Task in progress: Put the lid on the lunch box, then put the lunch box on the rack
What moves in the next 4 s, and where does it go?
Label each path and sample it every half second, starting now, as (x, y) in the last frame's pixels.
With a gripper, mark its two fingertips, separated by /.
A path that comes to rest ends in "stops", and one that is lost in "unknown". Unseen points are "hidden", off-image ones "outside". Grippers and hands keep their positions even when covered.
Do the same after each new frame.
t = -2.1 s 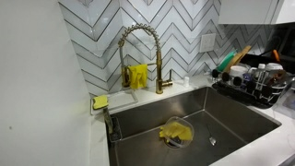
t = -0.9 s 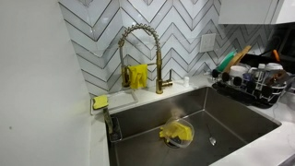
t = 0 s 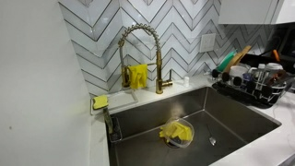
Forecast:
clear plastic lunch box: hidden (284, 55) (276, 59) (268, 63) (262, 64) (258, 66) stops
blue lunch box lid: hidden (285, 49) (276, 53) (267, 57) (261, 59) (257, 62) stops
black robot gripper: outside outside outside (280, 54)/(281, 61) (273, 54)/(275, 61) (268, 54)/(271, 61) (273, 44)/(278, 53) outside outside

